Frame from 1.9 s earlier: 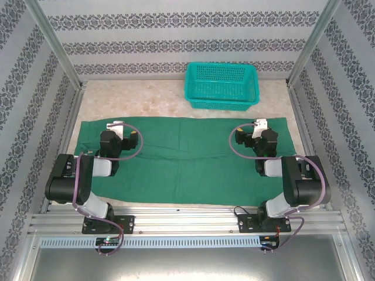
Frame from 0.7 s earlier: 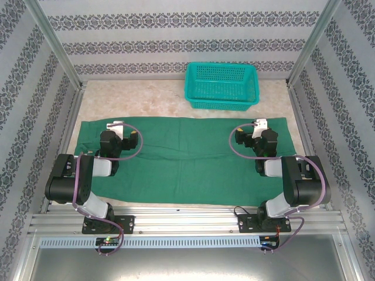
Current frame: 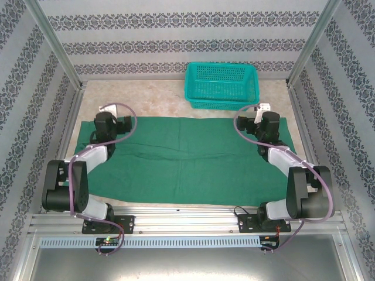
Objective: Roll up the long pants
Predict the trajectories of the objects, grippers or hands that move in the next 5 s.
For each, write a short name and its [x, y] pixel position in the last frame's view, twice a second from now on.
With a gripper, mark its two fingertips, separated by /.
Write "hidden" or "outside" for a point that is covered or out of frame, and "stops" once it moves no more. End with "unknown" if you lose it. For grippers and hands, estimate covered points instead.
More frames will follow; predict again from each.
robot's left gripper: [105, 119]/[126, 118] [110, 115]/[128, 109] [97, 119]/[108, 106] [78, 126]/[93, 114] [77, 131]/[92, 121] [86, 124]/[90, 121] [87, 131]/[87, 131] stops
robot's right gripper: [242, 117]/[262, 117] [242, 105]/[256, 112] [275, 110]/[282, 126] [284, 111]/[291, 127] [281, 114]/[288, 130] [279, 115]/[286, 129] [285, 114]/[293, 127] [285, 110]/[295, 120] [272, 113]/[283, 122] [280, 118]/[288, 126] [283, 121]/[283, 121]

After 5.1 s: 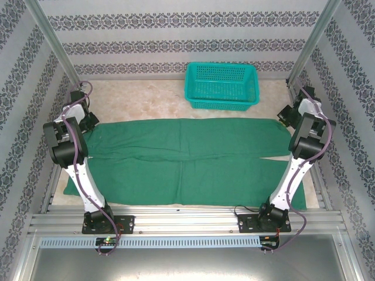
green long pants: [185, 163] [185, 157] [184, 147] [184, 146] [186, 159] [190, 168] [188, 169] [187, 171] [187, 171] [187, 171] [186, 164]
robot's left gripper: [90, 129]/[90, 129] [85, 114]/[85, 114] [76, 100]/[76, 100] [72, 99]/[72, 99] [62, 119]/[62, 119] [63, 145]/[63, 144] [59, 161]/[62, 152] [61, 164]/[67, 147] [106, 154]/[107, 154] [116, 159]/[116, 159] [115, 155]/[115, 155]
robot's right gripper: [283, 123]/[283, 123] [292, 110]/[292, 110] [299, 101]/[299, 101] [305, 102]/[305, 102] [310, 126]/[311, 126] [308, 160]/[308, 161] [306, 178]/[306, 179] [299, 158]/[305, 180] [253, 149]/[253, 149] [242, 166]/[242, 166] [237, 151]/[237, 151]

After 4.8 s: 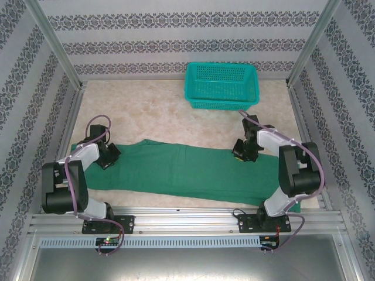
green long pants: [187, 171] [184, 154] [186, 150] stops
robot's left gripper: [115, 159]/[115, 159] [115, 146]/[115, 146] [107, 134]/[107, 134] [108, 140]/[108, 140] [110, 141]/[110, 141] [111, 141]/[111, 141] [111, 141]/[111, 141] [113, 142]/[113, 142] [113, 142]/[113, 142] [113, 142]/[113, 142] [115, 136]/[115, 136]
robot's right gripper: [238, 158]/[238, 158] [235, 139]/[236, 140] [273, 124]/[273, 124] [283, 162]/[289, 172] [285, 168]/[285, 168] [289, 166]/[291, 170] [284, 168]/[289, 177] [291, 171]/[291, 171] [289, 168]/[294, 178] [285, 172]/[291, 182] [287, 176]/[287, 176]

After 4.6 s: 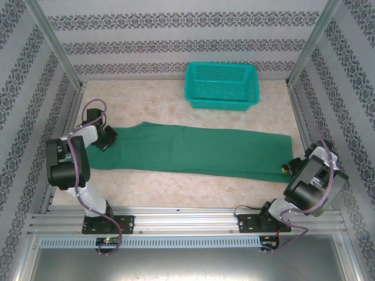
green long pants: [187, 150] [184, 149] [180, 148] [172, 147] [161, 147] [161, 147] [161, 147] [161, 147] [157, 147] [149, 147] [141, 147]
robot's left gripper: [113, 141]/[113, 141] [115, 136]/[115, 136] [107, 143]/[107, 143] [109, 136]/[109, 136] [115, 141]/[116, 141] [140, 135]/[150, 132] [153, 141]/[162, 140] [160, 144]/[168, 145] [158, 141]/[158, 141] [130, 126]/[130, 126] [90, 136]/[103, 133]
robot's right gripper: [284, 173]/[290, 183] [288, 173]/[288, 173] [305, 152]/[305, 152] [224, 127]/[225, 127] [156, 145]/[166, 144] [187, 134]/[206, 138] [194, 141]/[212, 146] [194, 140]/[212, 146] [196, 139]/[213, 145] [201, 136]/[217, 143] [198, 137]/[215, 145]

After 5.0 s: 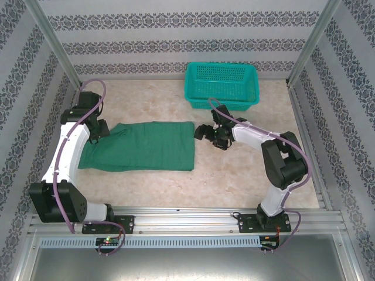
green long pants: [141, 147] [141, 147] [141, 147] [141, 147] [141, 147] [140, 146] [138, 146] [137, 146] [136, 146] [135, 147] [132, 148]
robot's left gripper: [90, 136]/[103, 133] [106, 140]/[116, 137] [107, 143]/[118, 141] [84, 140]/[94, 137] [81, 148]/[93, 142] [92, 153]/[102, 145] [96, 146]/[96, 145] [90, 148]/[94, 144] [83, 152]/[95, 143] [91, 154]/[91, 154] [81, 150]/[81, 150]

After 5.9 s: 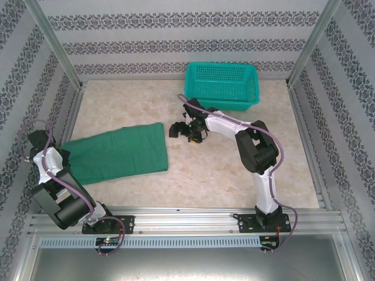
green long pants: [115, 153] [115, 154] [133, 152] [147, 152] [144, 154] [140, 155] [145, 154] [154, 150] [162, 146] stops
robot's left gripper: [61, 166]/[61, 166] [63, 165]/[63, 165] [78, 156]/[78, 156] [105, 153]/[105, 153] [89, 153]/[89, 153] [79, 149]/[83, 144] [110, 153]/[110, 153] [150, 118]/[150, 118] [139, 113]/[158, 110] [145, 133]/[152, 133] [137, 160]/[147, 159]
robot's right gripper: [173, 137]/[189, 141] [154, 140]/[165, 142] [179, 148]/[179, 148] [211, 144]/[219, 149] [204, 141]/[219, 149] [180, 142]/[196, 145] [191, 145]/[192, 145] [186, 177]/[186, 177] [182, 171]/[201, 164] [190, 164]/[208, 160] [191, 162]/[205, 160]

